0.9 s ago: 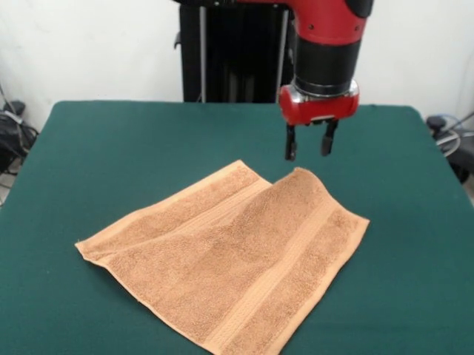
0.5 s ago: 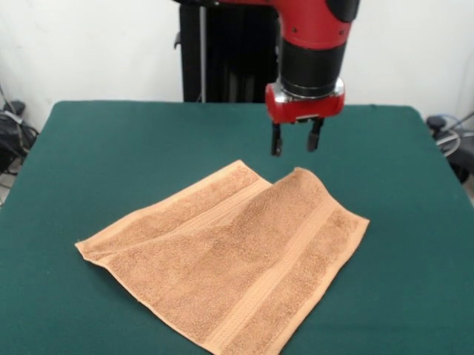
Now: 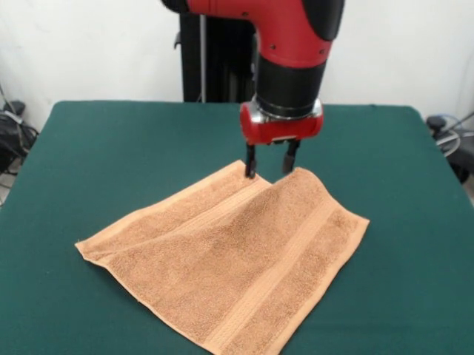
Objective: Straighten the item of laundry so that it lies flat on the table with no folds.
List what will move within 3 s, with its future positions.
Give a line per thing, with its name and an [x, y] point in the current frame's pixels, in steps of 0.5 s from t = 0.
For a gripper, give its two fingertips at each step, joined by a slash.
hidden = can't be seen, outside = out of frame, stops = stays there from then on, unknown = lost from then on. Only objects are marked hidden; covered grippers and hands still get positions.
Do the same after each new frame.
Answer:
gripper: [286, 169]/[260, 173] [264, 198]/[236, 202] [234, 221]/[206, 225] [236, 225]/[209, 229] [238, 225]/[210, 229] [237, 192]/[208, 196] [234, 190]/[203, 195]

